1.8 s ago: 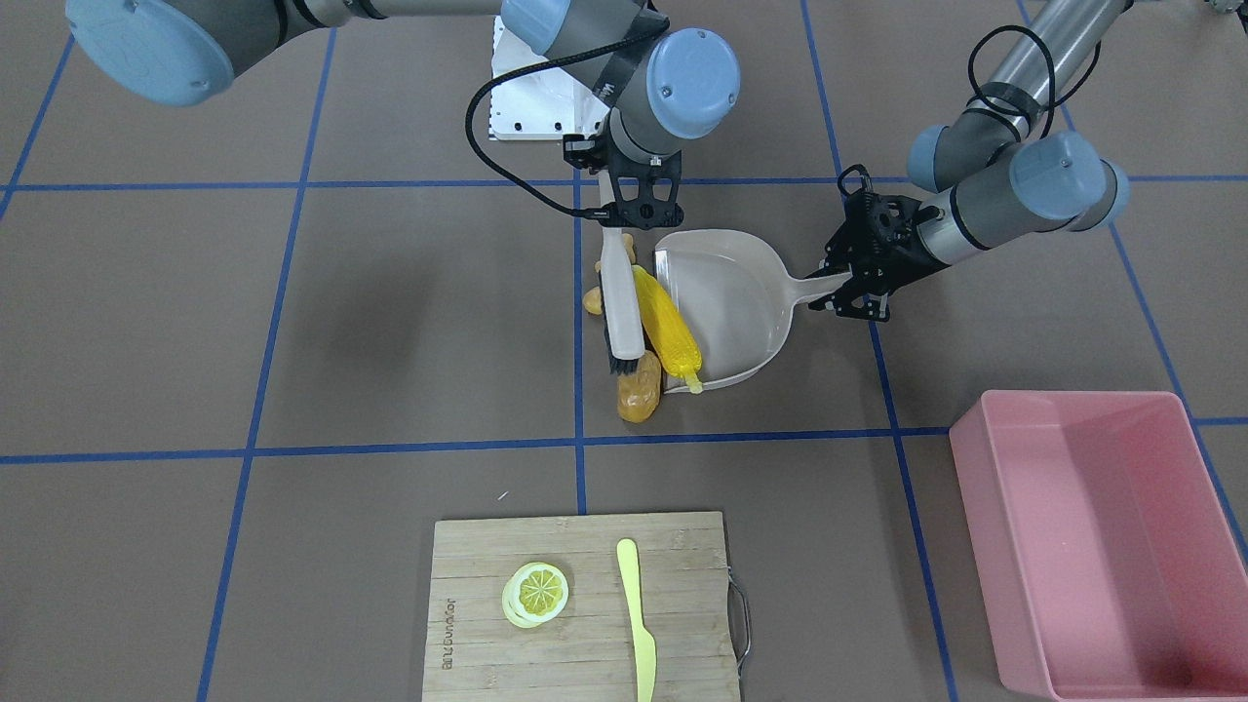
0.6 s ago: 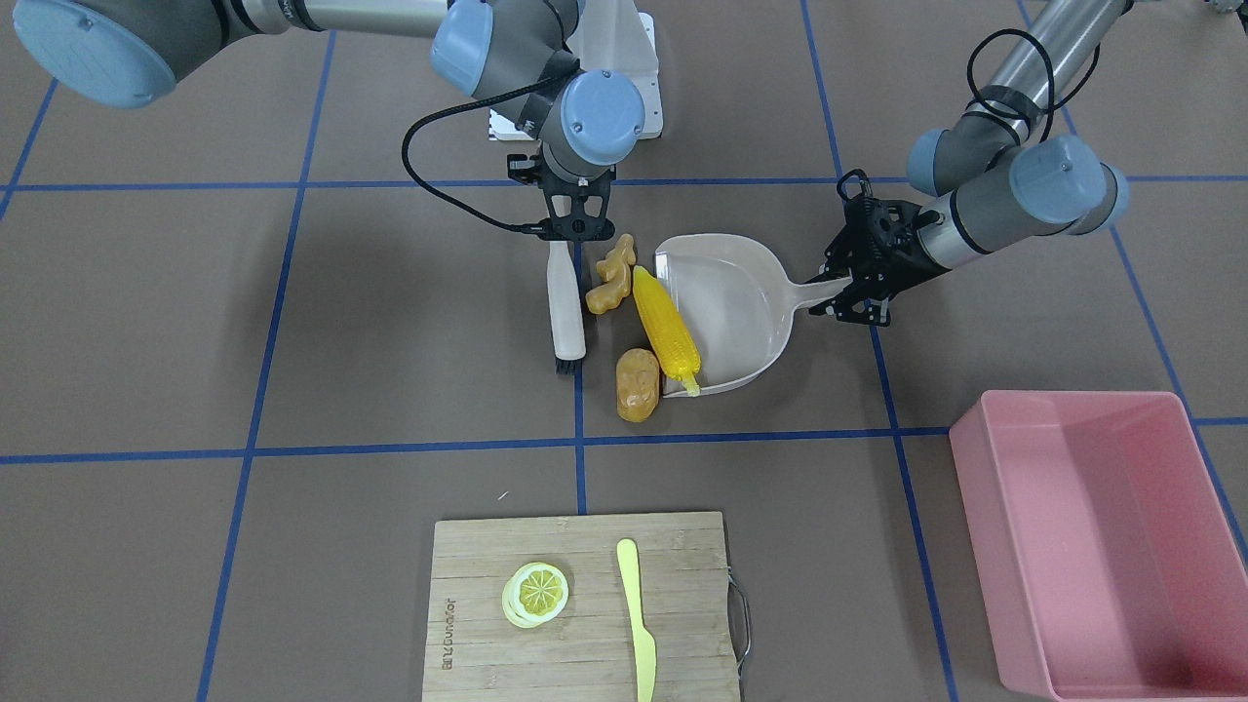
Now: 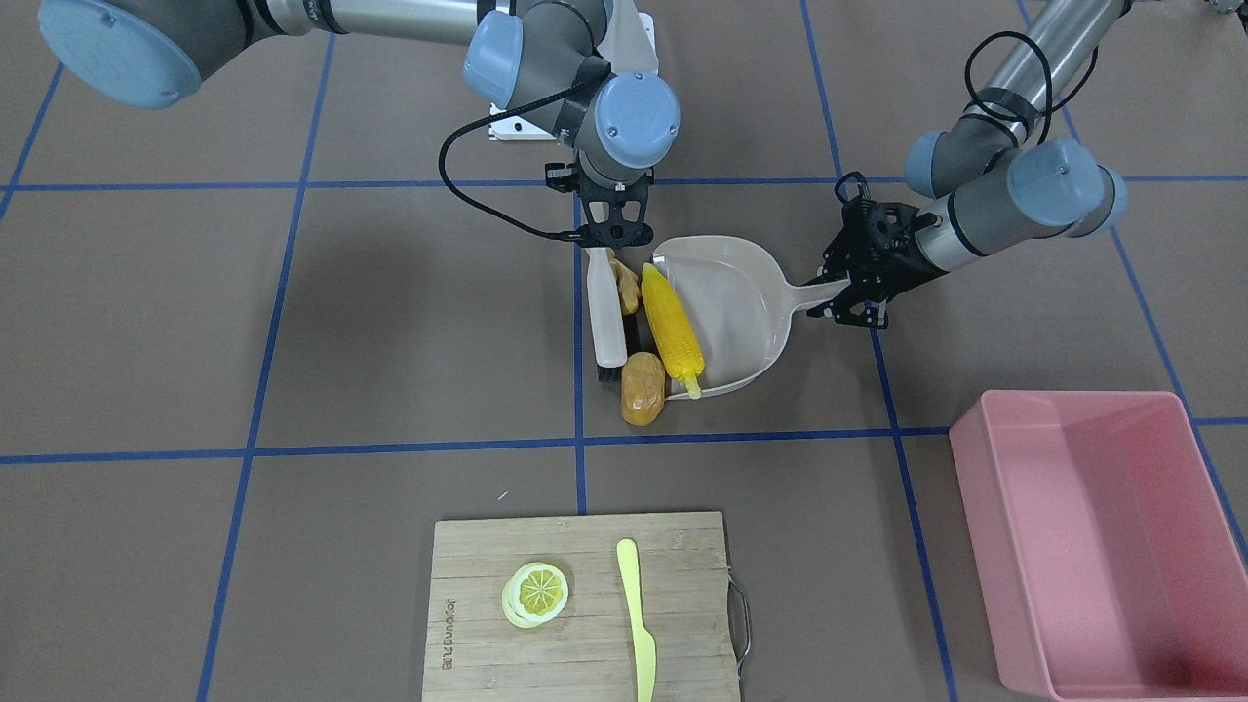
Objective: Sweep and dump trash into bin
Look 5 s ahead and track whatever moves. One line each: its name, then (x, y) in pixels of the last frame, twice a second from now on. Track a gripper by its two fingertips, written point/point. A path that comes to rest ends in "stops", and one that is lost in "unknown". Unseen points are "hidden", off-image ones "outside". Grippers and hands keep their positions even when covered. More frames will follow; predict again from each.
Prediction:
white brush with black bristles: (605, 296) (640, 302) (676, 308) (700, 305) (706, 310) (703, 318) (697, 325) (678, 320) (646, 308) (558, 265) (525, 244)
yellow corn cob: (671, 328) (691, 326) (711, 324) (729, 322) stops
brown potato: (643, 388) (616, 426) (588, 463) (577, 483) stops
robot's right gripper: (599, 188)/(580, 188) (636, 191)/(618, 192) (669, 196)/(650, 196) (696, 195)/(676, 195) (721, 190)/(702, 190) (721, 198)/(701, 197) (711, 201)/(691, 200) (704, 203)/(684, 201) (662, 186)/(642, 183) (566, 148)/(546, 145) (554, 129)/(534, 125)

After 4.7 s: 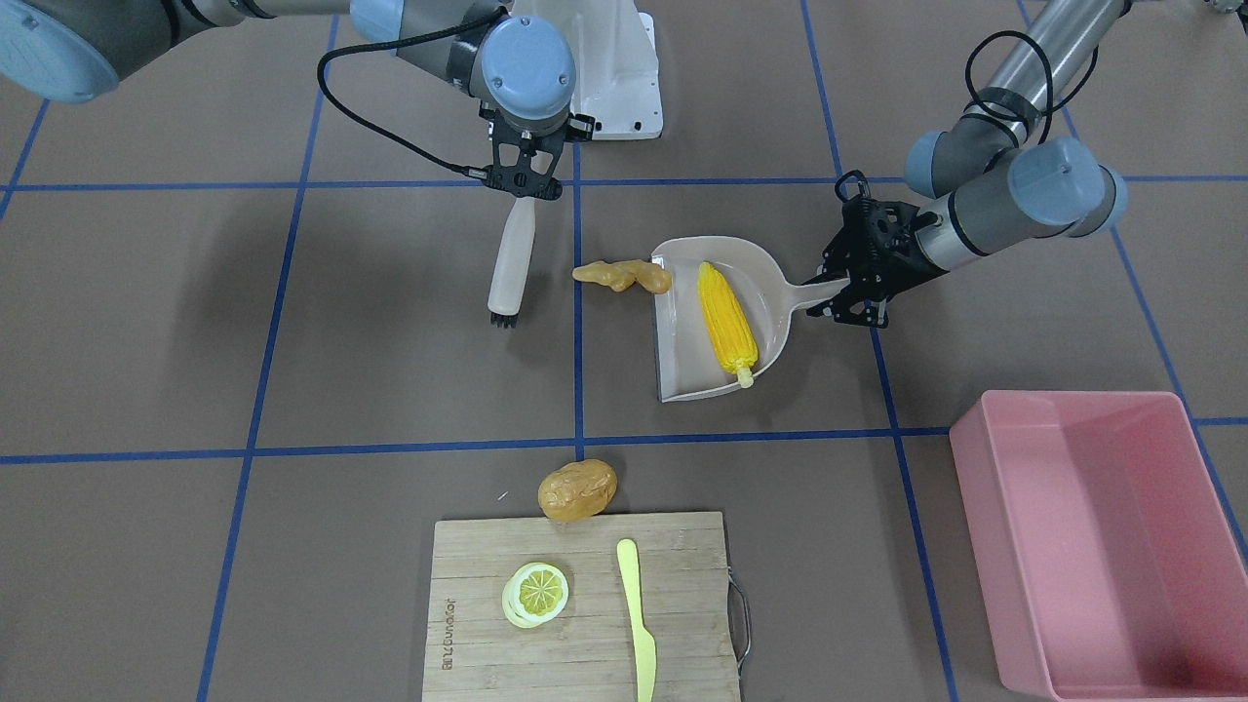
white brush with black bristles: (515, 244) (534, 245) (553, 245) (561, 246) (575, 283) (601, 305) (629, 323) (646, 335) (635, 332) (624, 330) (601, 295)
tan ginger root: (624, 277) (624, 277) (624, 277) (624, 277) (634, 283) (640, 294) (646, 304) (649, 312) stops
robot's right gripper: (549, 132)/(530, 128) (561, 131)/(542, 126) (585, 129)/(567, 125) (601, 124)/(582, 120) (620, 161)/(602, 155) (644, 205)/(626, 199) (676, 204)/(657, 198) (713, 208)/(693, 202) (722, 210)/(702, 203) (698, 195)/(678, 188) (628, 193)/(608, 185)

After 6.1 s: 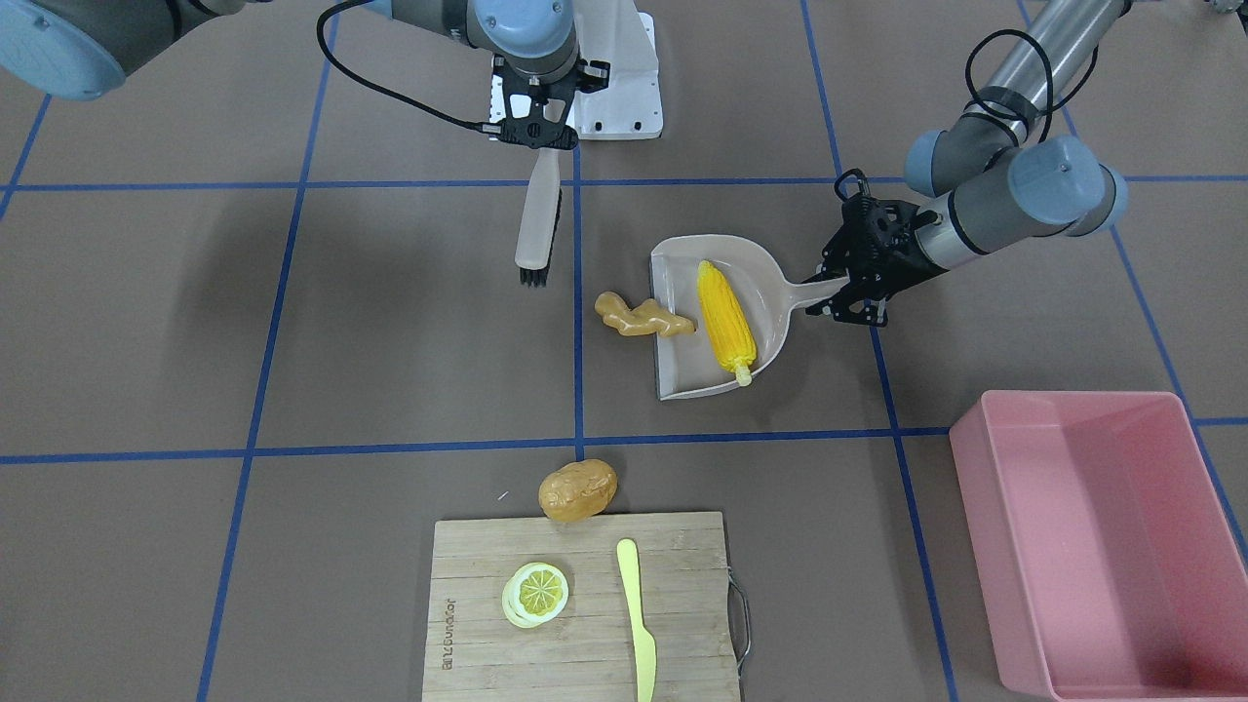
white brush with black bristles: (540, 197) (525, 187) (512, 178) (534, 189) (555, 200) (573, 219) (586, 245) (603, 264) (629, 267) (639, 271) (621, 277)
tan ginger root: (643, 316) (643, 316) (643, 316) (643, 316) (643, 316) (646, 317) (652, 319) (659, 323) (673, 334) (683, 341) (686, 340)
robot's right gripper: (570, 87)/(550, 85) (539, 84)/(520, 83) (532, 75)/(513, 73) (536, 65)/(516, 64) (557, 93)/(539, 93) (563, 127)/(545, 127) (583, 155)/(565, 154) (608, 166)/(590, 165) (639, 159)/(621, 158) (657, 168)/(638, 167) (669, 175)/(650, 174)

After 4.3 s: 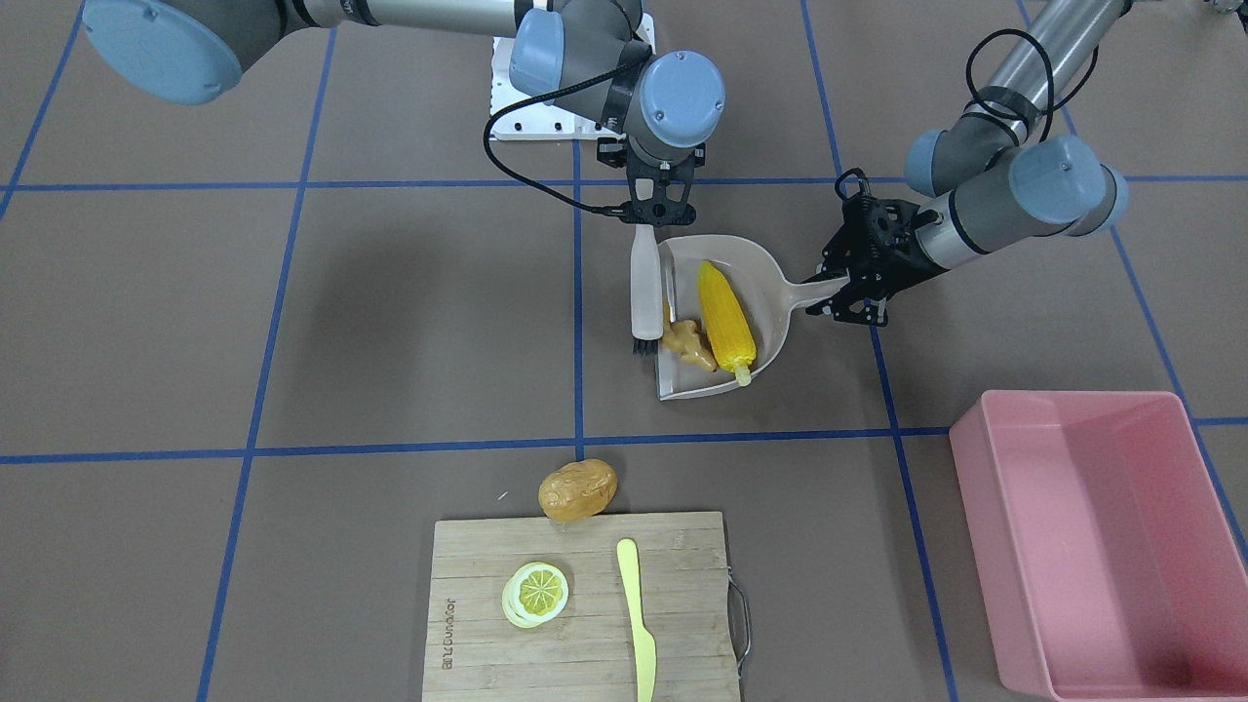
white brush with black bristles: (645, 269) (627, 275) (609, 281) (572, 273) (529, 261) (494, 254) (481, 265) (468, 275) (468, 285) (468, 295) (469, 308)
robot's right gripper: (652, 165)/(633, 164) (669, 172)/(650, 171) (642, 171)/(622, 169) (575, 148)/(555, 146) (541, 146)/(521, 144) (511, 143)/(491, 141) (500, 150)/(479, 149) (486, 162)/(465, 160) (475, 177)/(454, 176) (467, 190)/(446, 191) (463, 201)/(442, 203)

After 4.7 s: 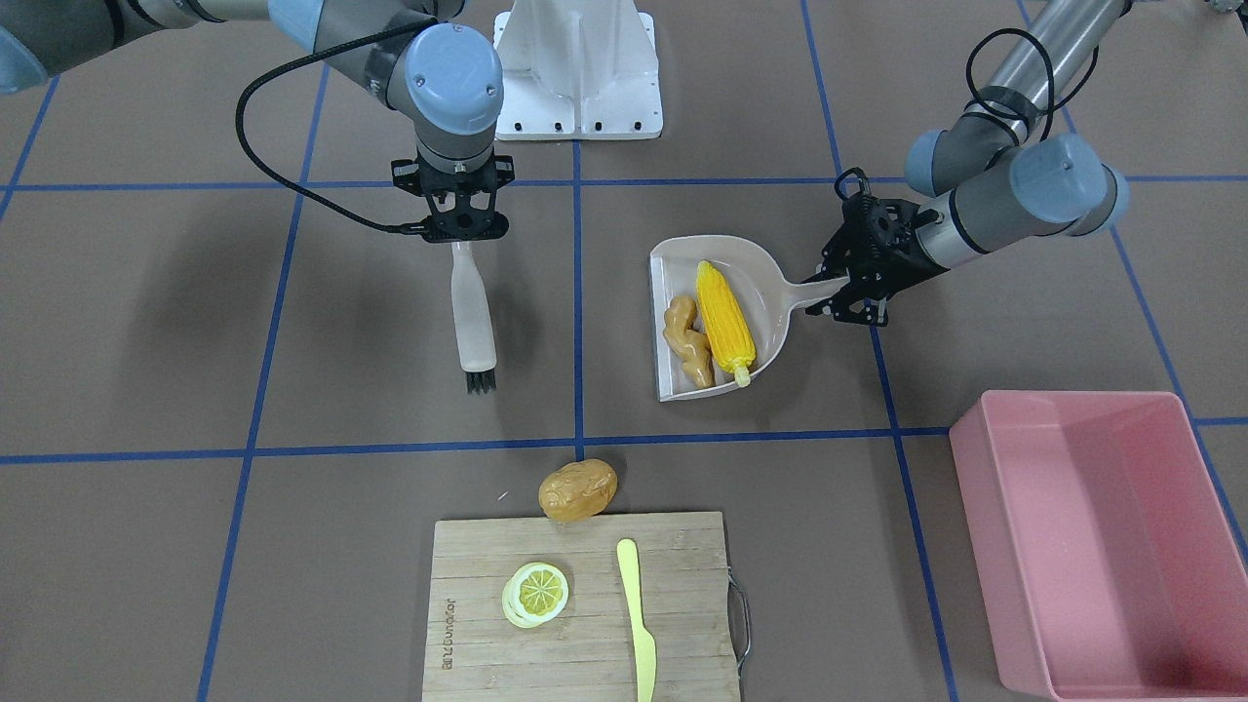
white brush with black bristles: (468, 300) (469, 316) (477, 353) (488, 404) (499, 455) (534, 436) (574, 401) (579, 406) (578, 418) (583, 439) (601, 467)
brown potato: (577, 489) (577, 489) (577, 489) (577, 489) (577, 489) (606, 466) (641, 437) stops
robot's right gripper: (464, 194)/(444, 196) (460, 211)/(440, 213) (456, 228)/(436, 231) (470, 280)/(450, 283) (471, 347)/(450, 352) (492, 347)/(472, 353) (527, 315)/(509, 322) (529, 264)/(511, 272) (498, 301)/(480, 310) (510, 346)/(492, 357) (512, 382)/(495, 395)

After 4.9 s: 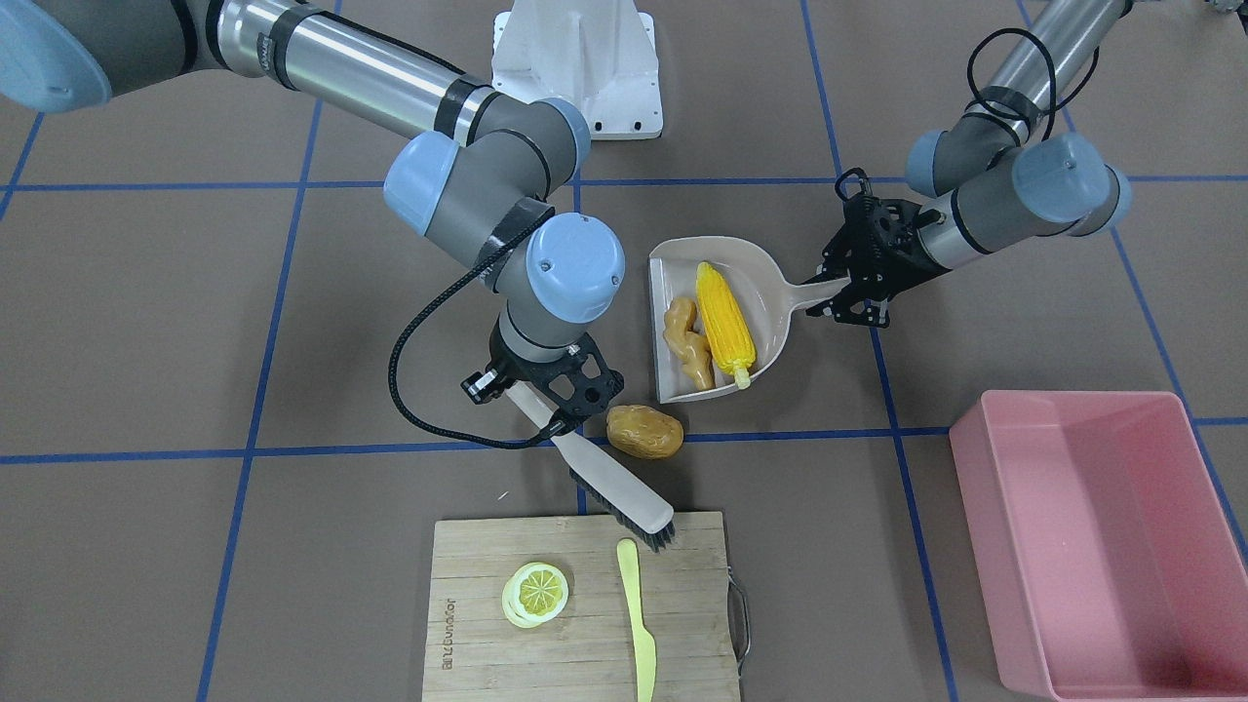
white brush with black bristles: (595, 468) (622, 463) (636, 451) (624, 423) (613, 395) (601, 364) (587, 325) (529, 347) (536, 347) (567, 336) (613, 322)
brown potato: (643, 431) (645, 431) (645, 426) (645, 410) (645, 394) (644, 381) (638, 379) (638, 378) (638, 378) (638, 378) (665, 376)
robot's right gripper: (511, 375)/(494, 387) (523, 384)/(507, 398) (544, 375)/(530, 388) (537, 373)/(525, 387) (529, 355)/(519, 370) (501, 325)/(491, 340) (491, 272)/(480, 288) (469, 251)/(451, 261) (508, 222)/(489, 226) (552, 208)/(534, 210) (605, 202)/(586, 204)

